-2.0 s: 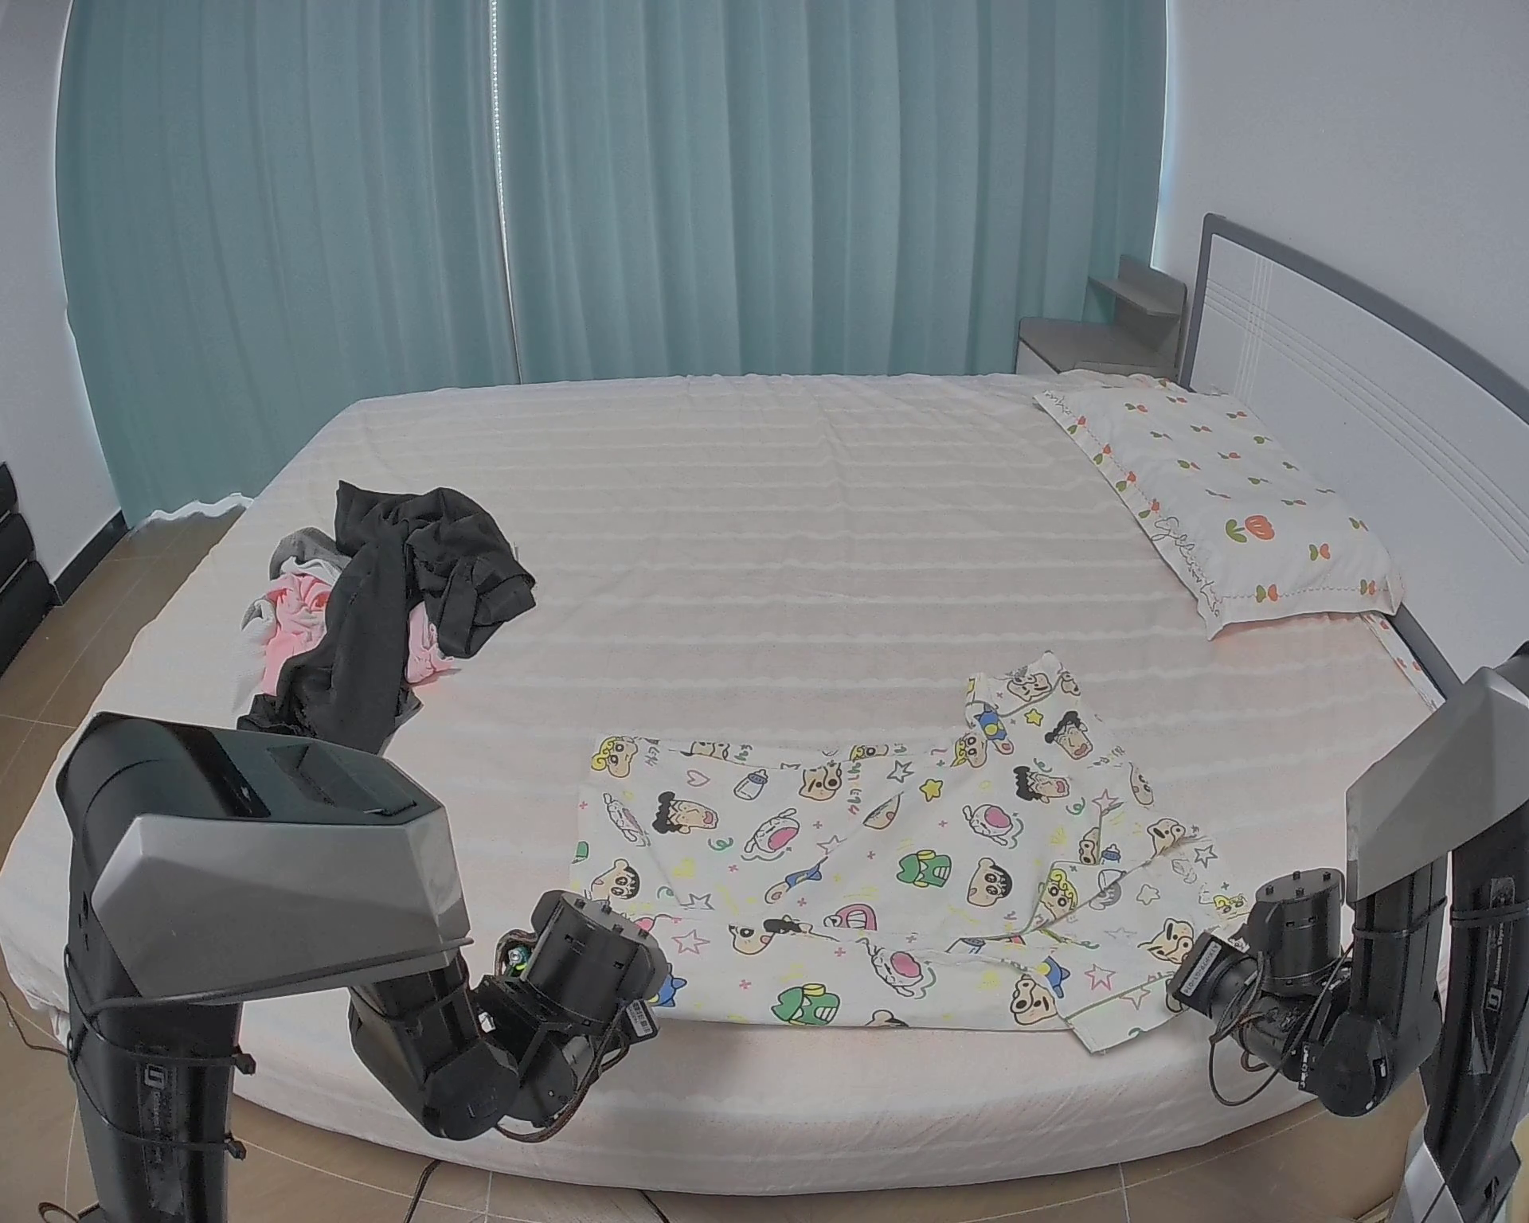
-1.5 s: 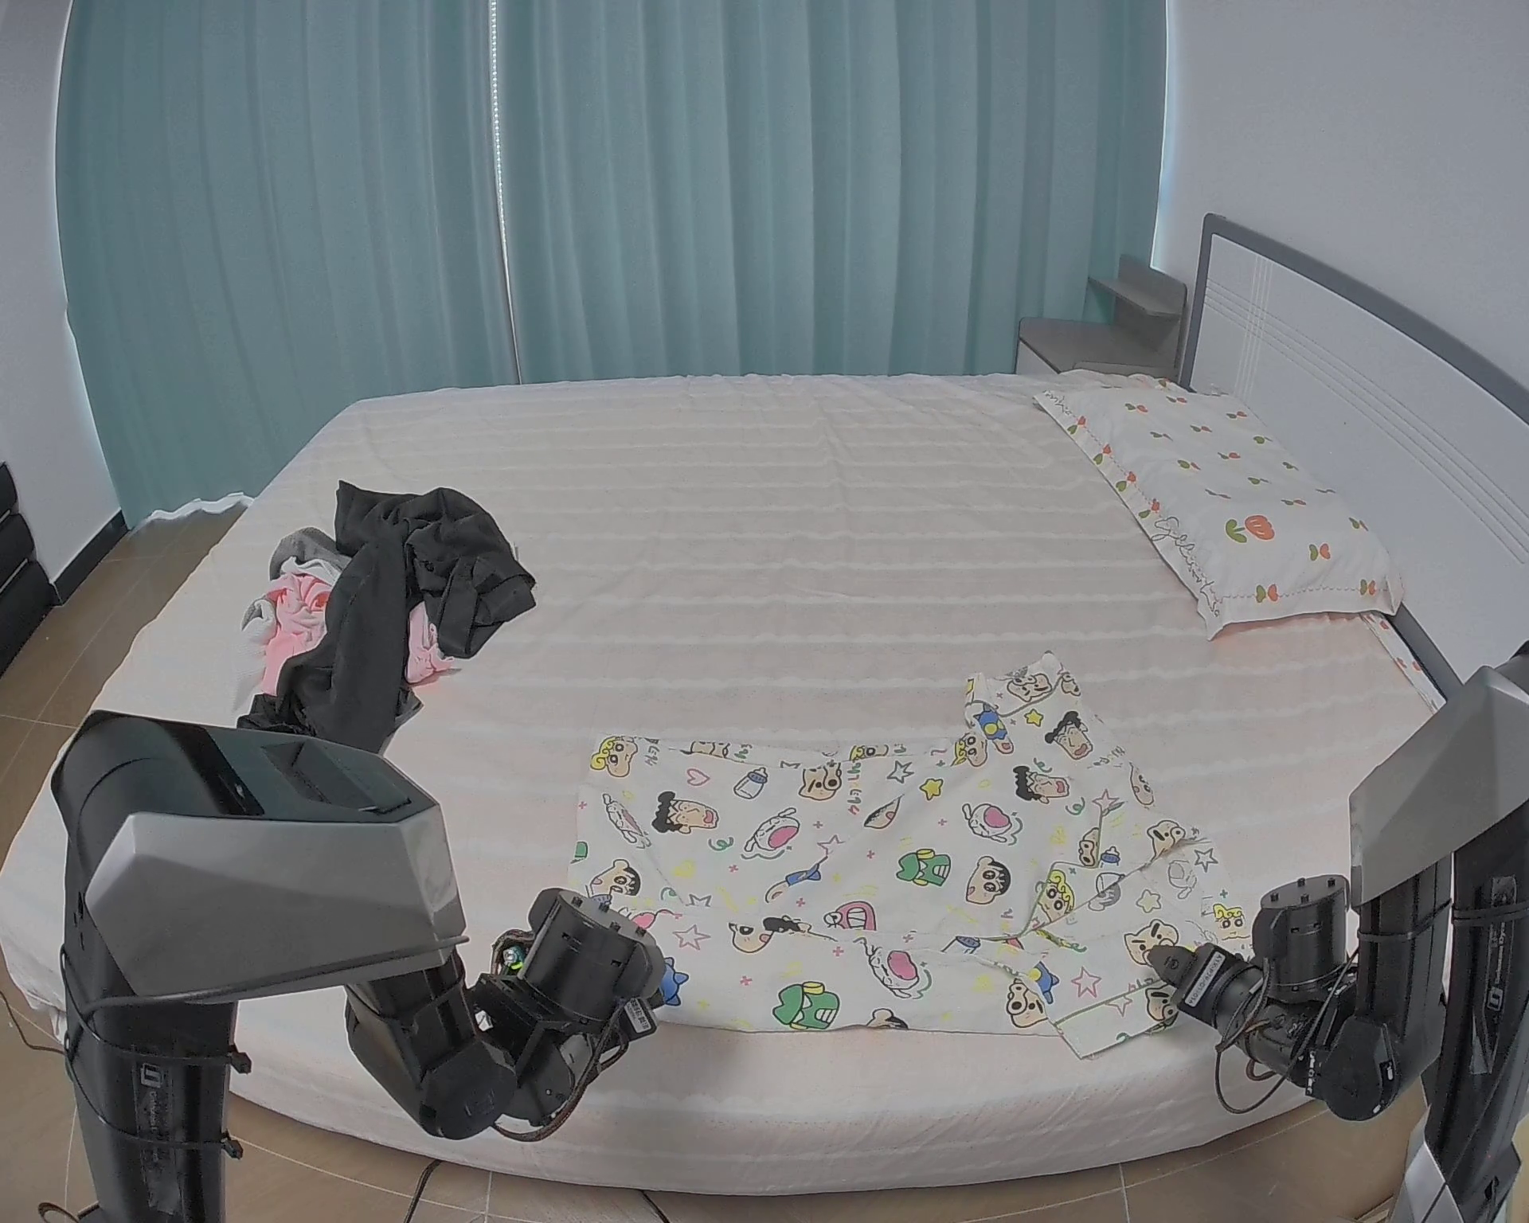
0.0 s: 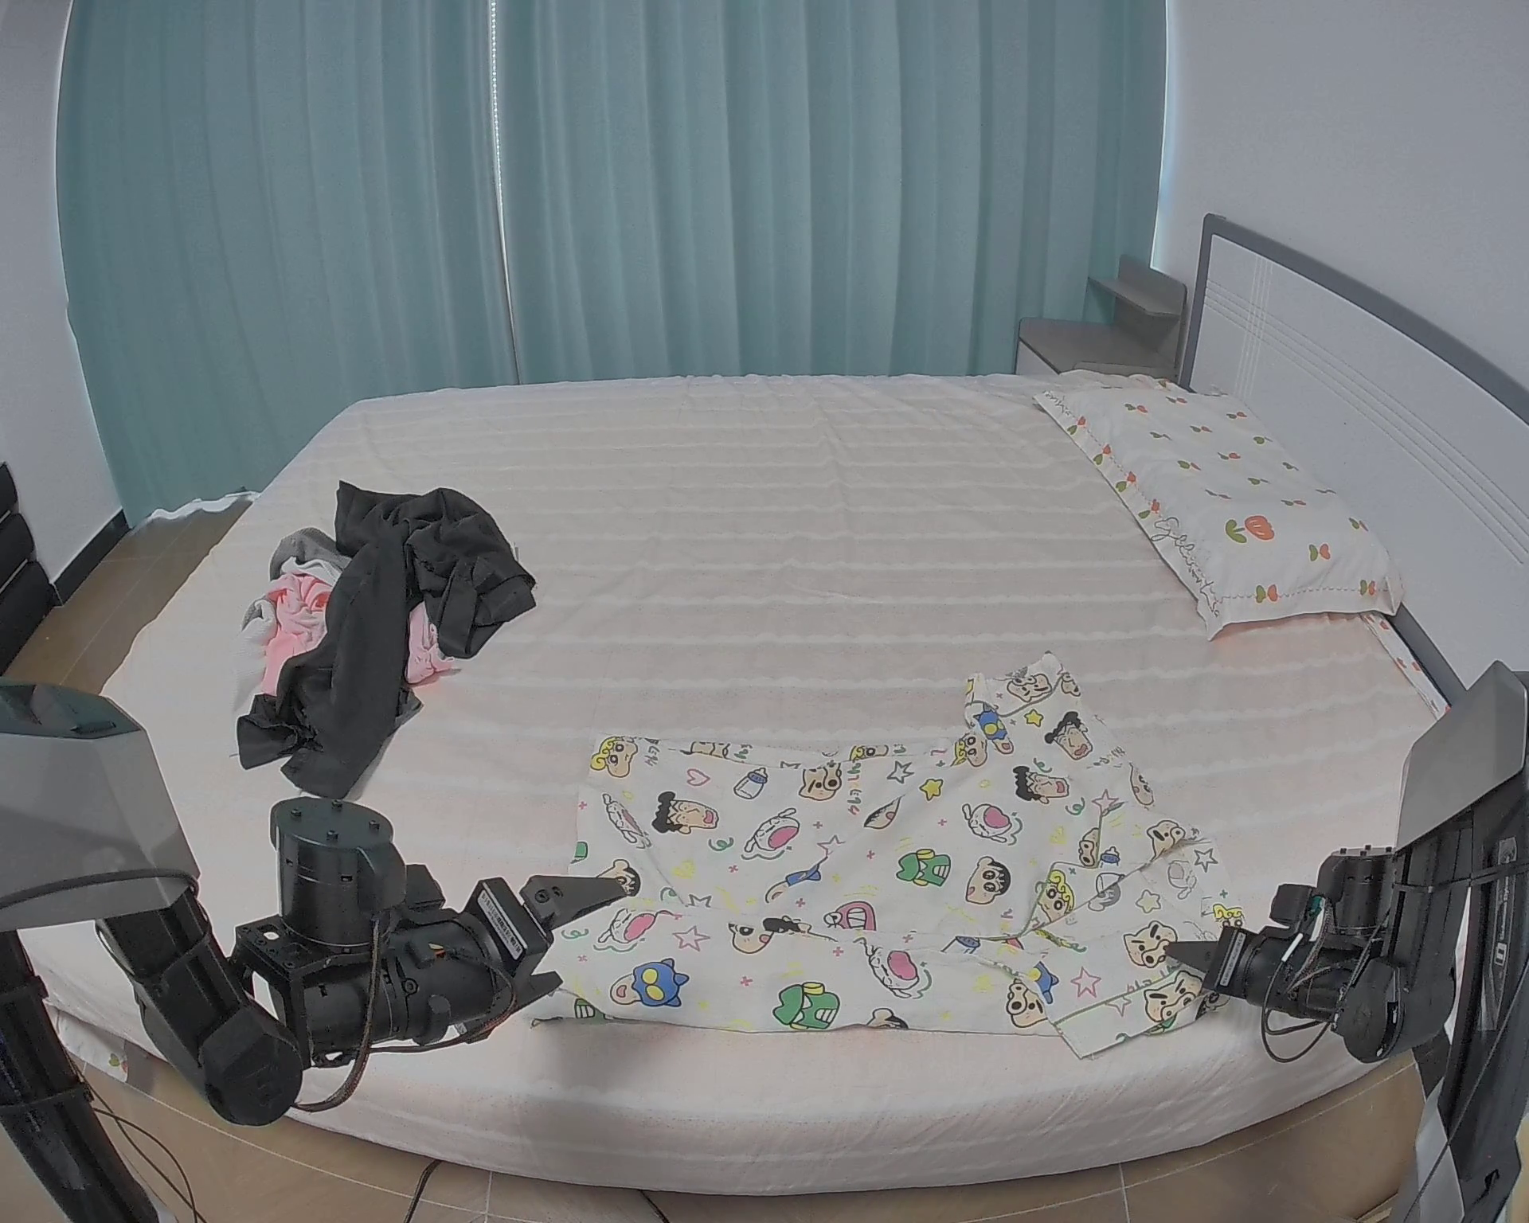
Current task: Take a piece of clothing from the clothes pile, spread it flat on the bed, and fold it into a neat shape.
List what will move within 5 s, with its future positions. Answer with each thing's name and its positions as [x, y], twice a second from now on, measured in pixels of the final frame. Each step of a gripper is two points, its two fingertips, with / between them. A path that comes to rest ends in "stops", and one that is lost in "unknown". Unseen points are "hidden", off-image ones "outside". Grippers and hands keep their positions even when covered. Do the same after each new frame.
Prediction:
robot's left gripper: [555, 977]/[617, 894] [556, 985]/[619, 904] [549, 983]/[613, 901] [555, 983]/[620, 904] [556, 986]/[622, 908] [556, 990]/[621, 912] [558, 993]/[624, 915] [560, 994]/[627, 917] [565, 1001]/[633, 925] stops
robot's right gripper: [1176, 948]/[1192, 953] [1202, 923]/[1205, 924] [1211, 875]/[1214, 876] [1202, 813]/[1205, 815] [1204, 875]/[1207, 876] [1192, 922]/[1195, 924] [1179, 968]/[1210, 984] [1175, 927]/[1237, 955] [1163, 890]/[1217, 907] [1165, 930]/[1200, 934] [1186, 924]/[1188, 924]

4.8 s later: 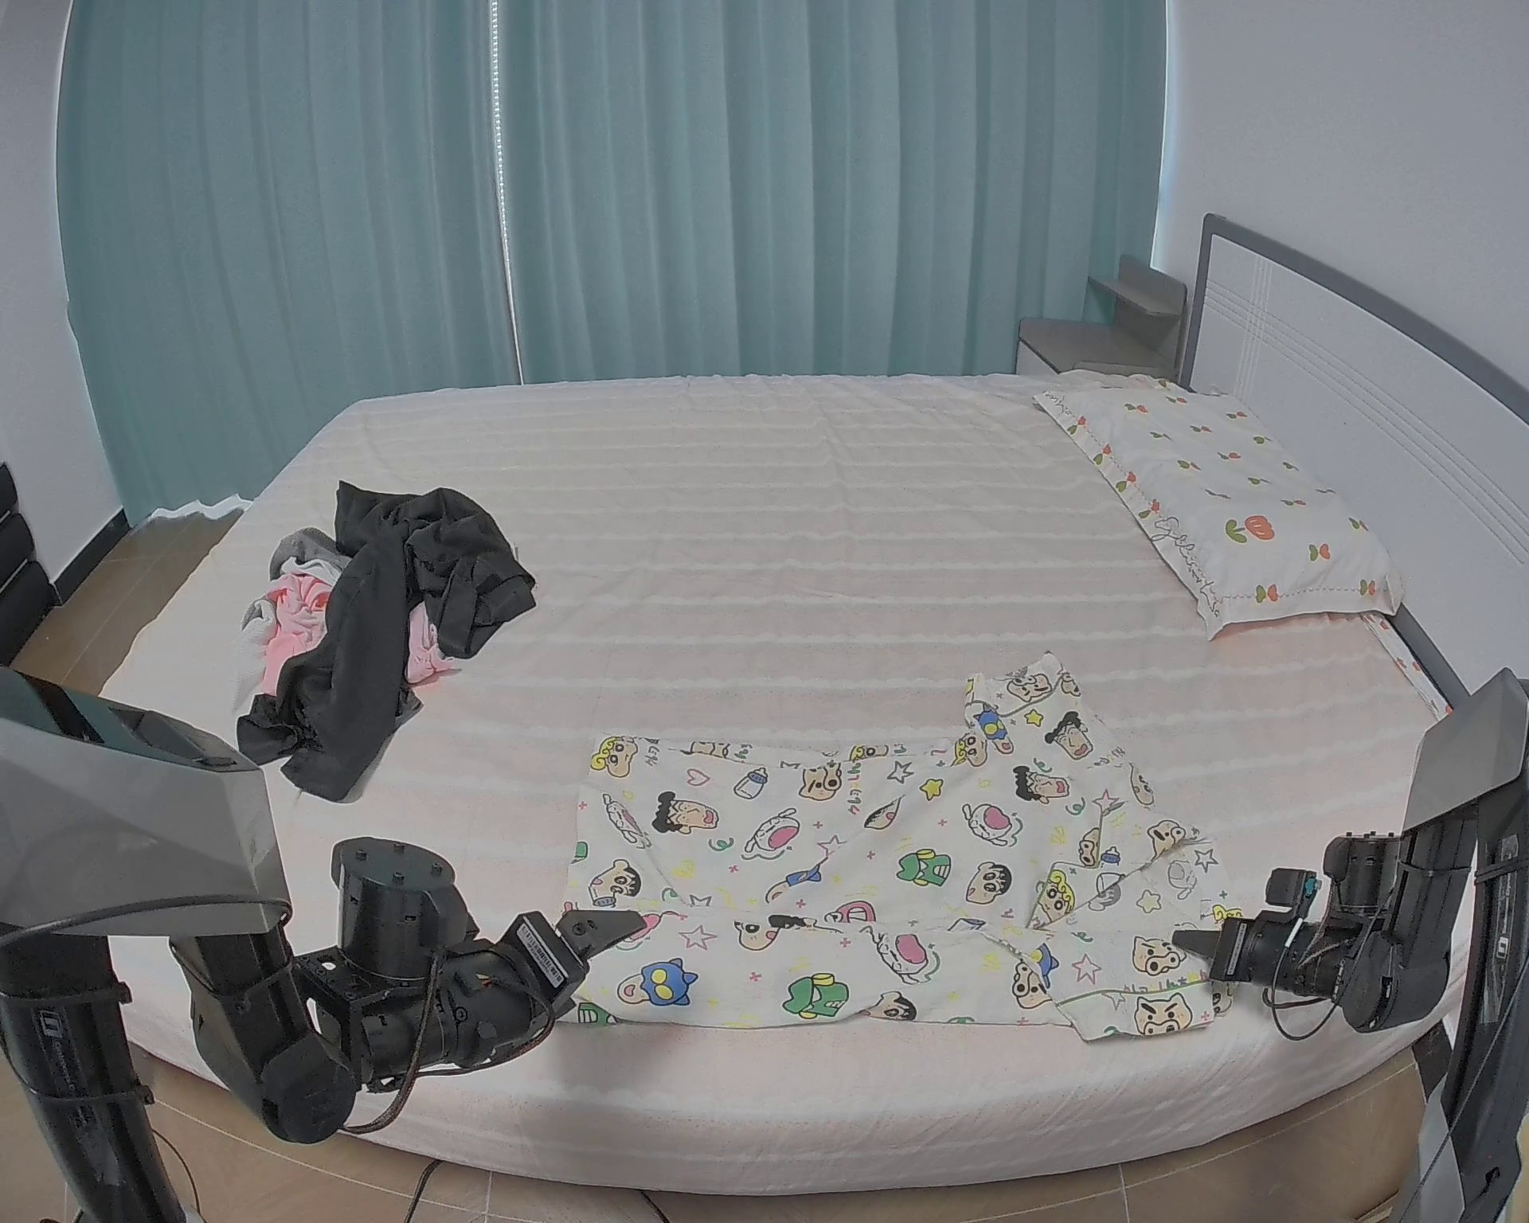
white cartoon-print shirt: [913, 879] [913, 879] [913, 879] [913, 879] [913, 879] [912, 877] [910, 874] [913, 880] [916, 922] [907, 961] [891, 981]
robot's left gripper: [569, 999]/[637, 924] [569, 1002]/[638, 927] [569, 1002]/[637, 928] [569, 1003]/[638, 929] [566, 999]/[635, 924] [566, 997]/[634, 922] [564, 987]/[631, 911] [555, 942]/[619, 861] [556, 918]/[619, 834] [576, 940]/[645, 861] [585, 941]/[655, 863]
robot's right gripper: [1178, 934]/[1180, 934] [1192, 917]/[1195, 917] [1180, 916]/[1205, 918] [1161, 936]/[1209, 942] [1185, 937]/[1187, 937] [1194, 893]/[1196, 893] [1193, 881]/[1201, 881] [1193, 849]/[1243, 861] [1226, 827]/[1277, 842] stops

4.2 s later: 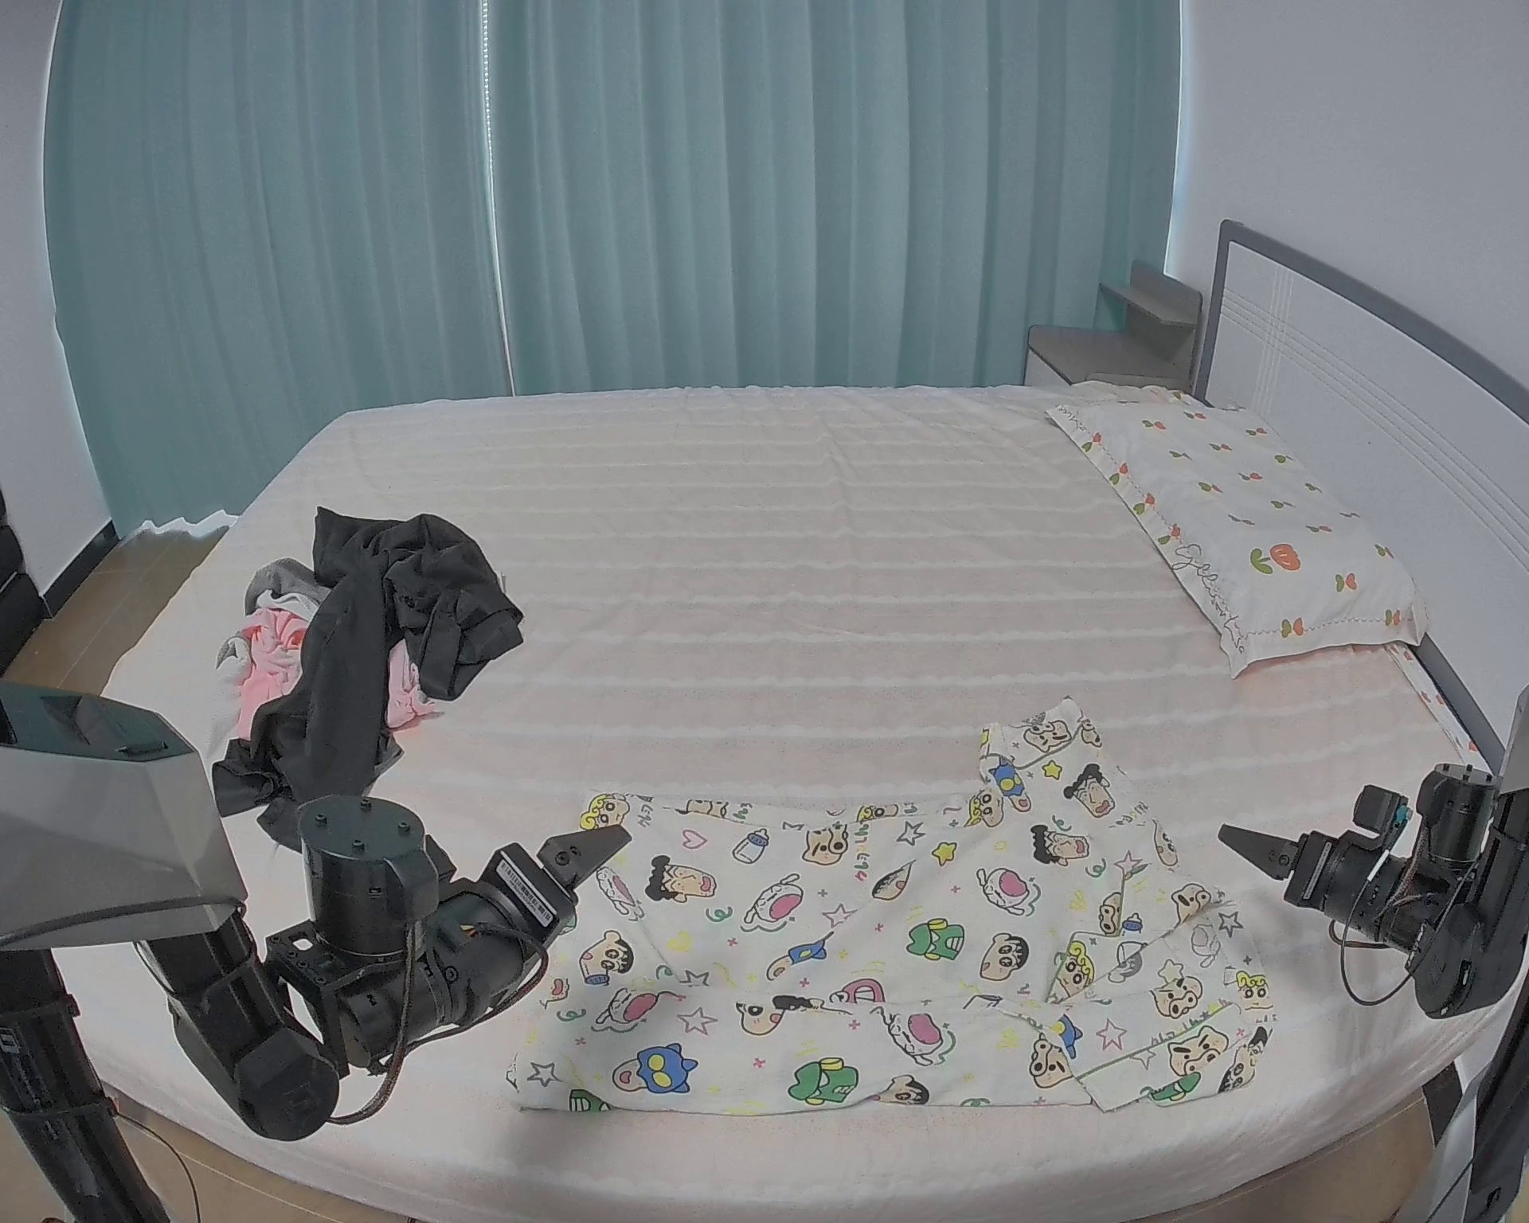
white cartoon-print shirt: [917, 948] [901, 969] [884, 990] [867, 1010] [865, 1018] [865, 1018] [865, 1018] [860, 1013] [856, 1009] stops
robot's left gripper: [558, 923]/[623, 840] [590, 943]/[659, 866] [578, 934]/[647, 854] [555, 918]/[635, 853] [502, 868]/[589, 840] [506, 862]/[587, 846] [552, 868]/[586, 862] [553, 837]/[556, 835] [540, 814]/[543, 812] [533, 808]/[536, 806] [523, 796]/[526, 794]
robot's right gripper: [1227, 831]/[1278, 845] [1224, 833]/[1275, 847] [1218, 841]/[1270, 854] [1209, 851]/[1262, 863] [1191, 874]/[1245, 882] [1171, 914]/[1228, 916] [1169, 913]/[1226, 915] [1143, 816]/[1198, 833] [1089, 779]/[1147, 806] [1045, 790]/[1108, 817] [1021, 814]/[1087, 836]

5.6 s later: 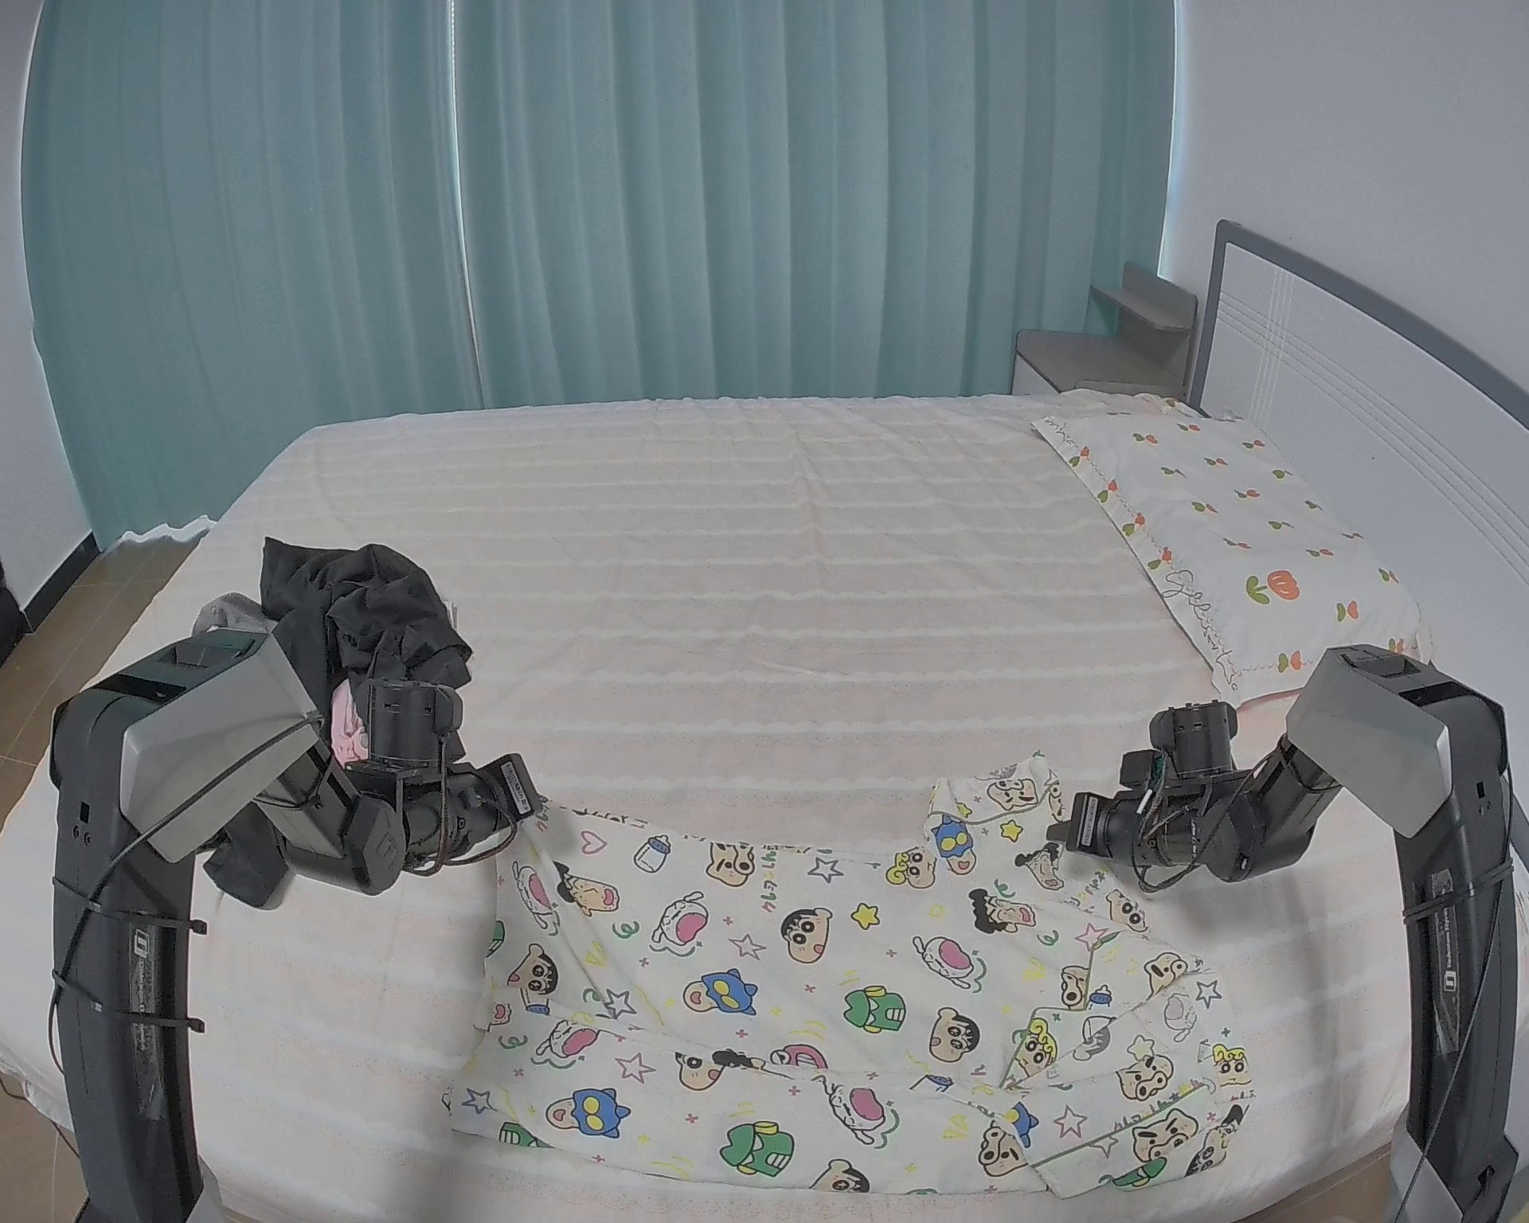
white cartoon-print shirt: [848, 1003] [847, 1005] [846, 1006] [846, 1008] [847, 1010] [851, 1009] [851, 1016] [851, 1030] [851, 1056] [855, 1065] [858, 1068]
robot's left gripper: [522, 797]/[526, 795] [515, 806]/[519, 805] [515, 804]/[519, 803] [521, 809]/[525, 807] [537, 813]/[541, 811] [529, 816]/[533, 814] [528, 818]/[532, 817] [514, 822]/[518, 821] [504, 887]/[507, 886] [502, 947]/[506, 947] [465, 987]/[551, 981]
robot's right gripper: [1052, 828]/[1056, 829] [1080, 799]/[1083, 800] [1081, 802]/[1092, 806] [1038, 826]/[1092, 846] [1024, 850]/[1035, 853] [1060, 835]/[1062, 835] [1080, 850]/[1082, 851] [1109, 872]/[1111, 871] [1121, 965]/[1123, 964] [1136, 1025]/[1138, 1024] [1126, 1042]/[1167, 1029]

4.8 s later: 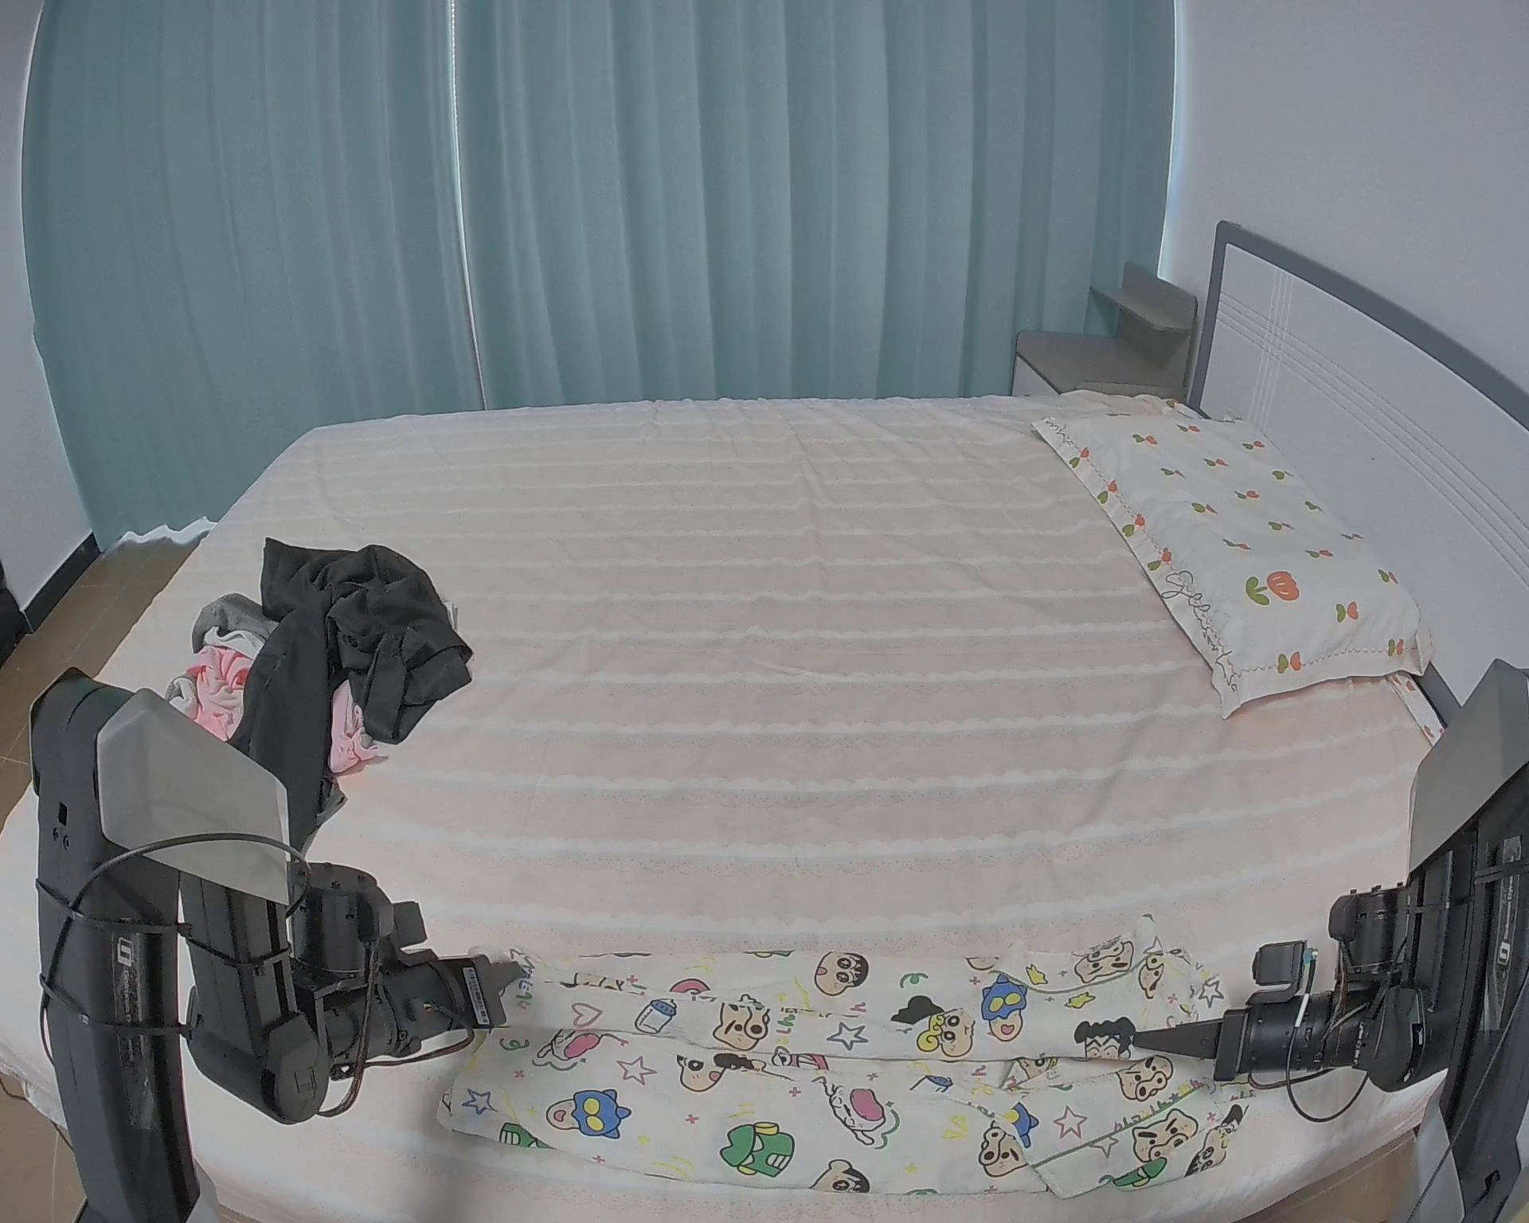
robot's left gripper: [493, 972]/[521, 971] [455, 976]/[538, 951] [466, 931]/[532, 880] [471, 930]/[536, 879] [472, 934]/[537, 883] stops
robot's right gripper: [1136, 1039]/[1143, 1037] [1155, 1011]/[1204, 999] [1157, 974]/[1211, 966] [1095, 944]/[1157, 941] [1120, 970]/[1131, 969] [1158, 1011]/[1161, 1010] [1163, 1012]/[1170, 1009] [1161, 948]/[1227, 925] [1038, 932]/[1117, 902] [970, 972]/[1050, 936] [1014, 963]/[1019, 961]

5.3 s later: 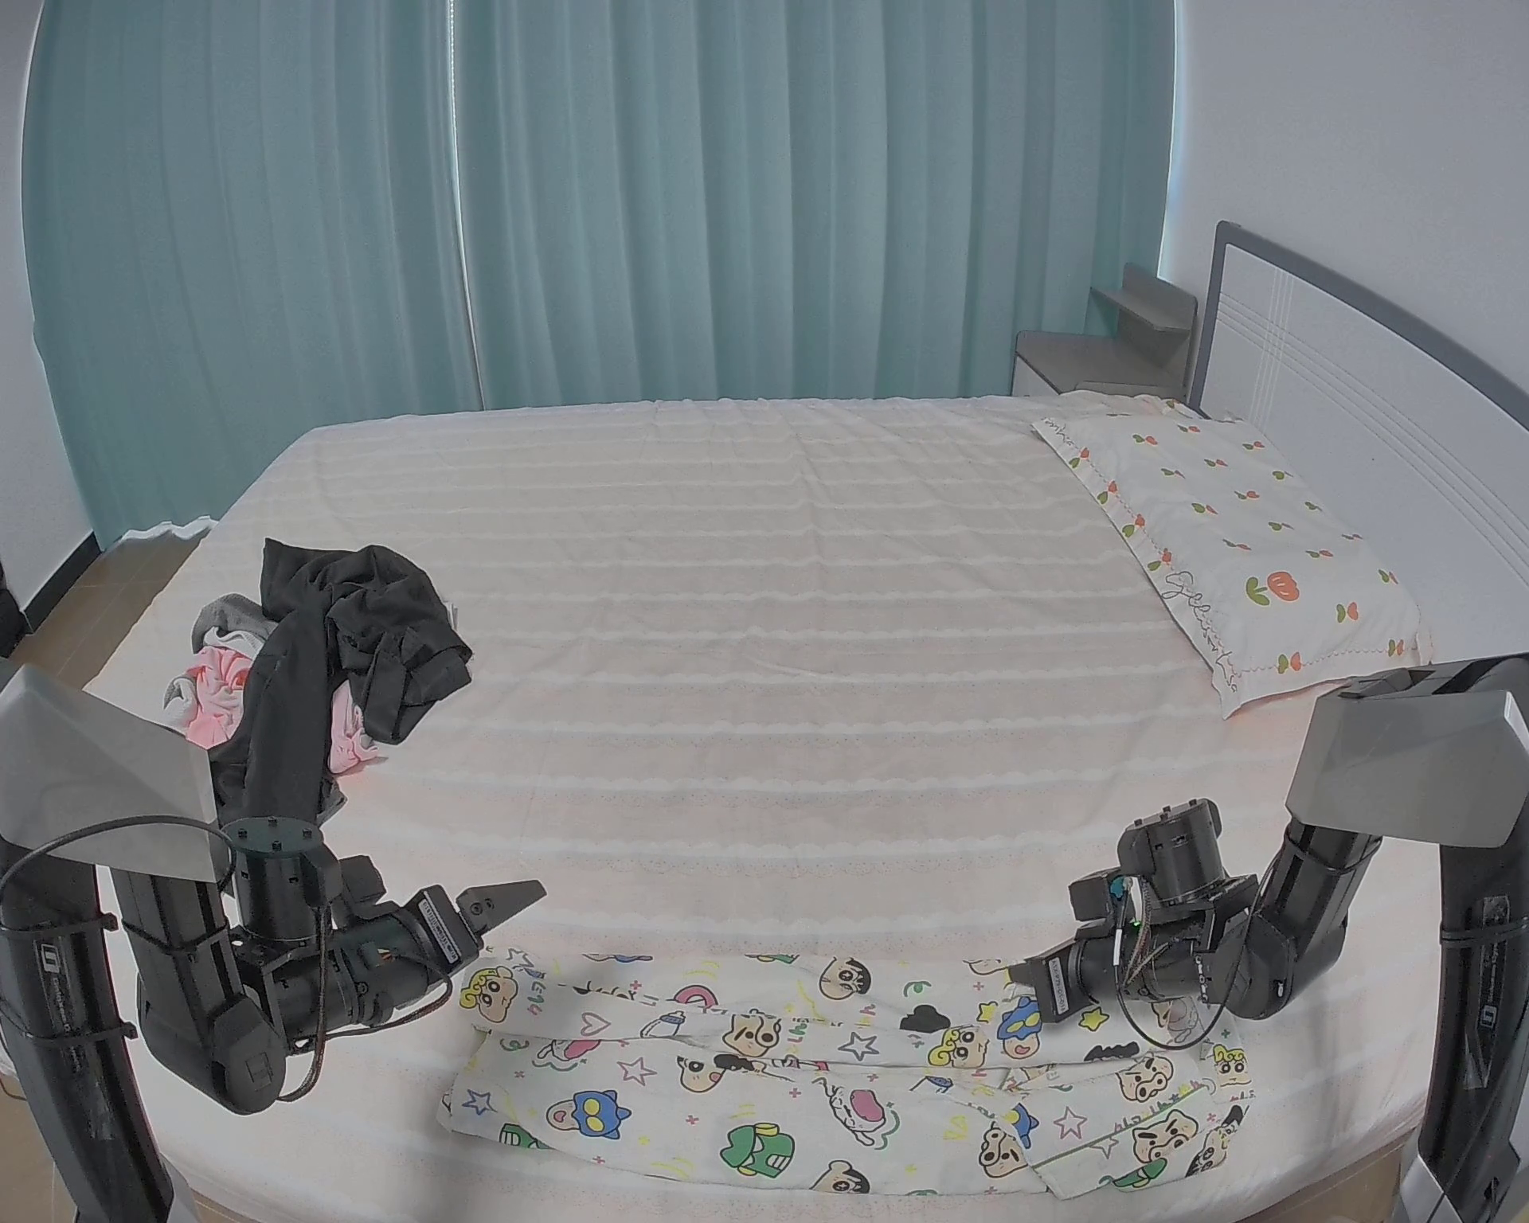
robot's left gripper: [473, 942]/[538, 892] [472, 942]/[538, 892] [472, 942]/[538, 892] [472, 942]/[538, 892] [476, 927]/[543, 878] [486, 902]/[570, 853] [474, 928]/[566, 918] [476, 960]/[566, 954] [512, 964]/[553, 963] [530, 932]/[535, 932] [540, 860]/[544, 859]
robot's right gripper: [1011, 971]/[1015, 969] [994, 962]/[998, 960] [959, 946]/[1046, 918] [1038, 981]/[1122, 973] [1074, 952]/[1154, 952] [1110, 913]/[1178, 945] [1116, 902]/[1176, 949] [1114, 908]/[1175, 956] stops

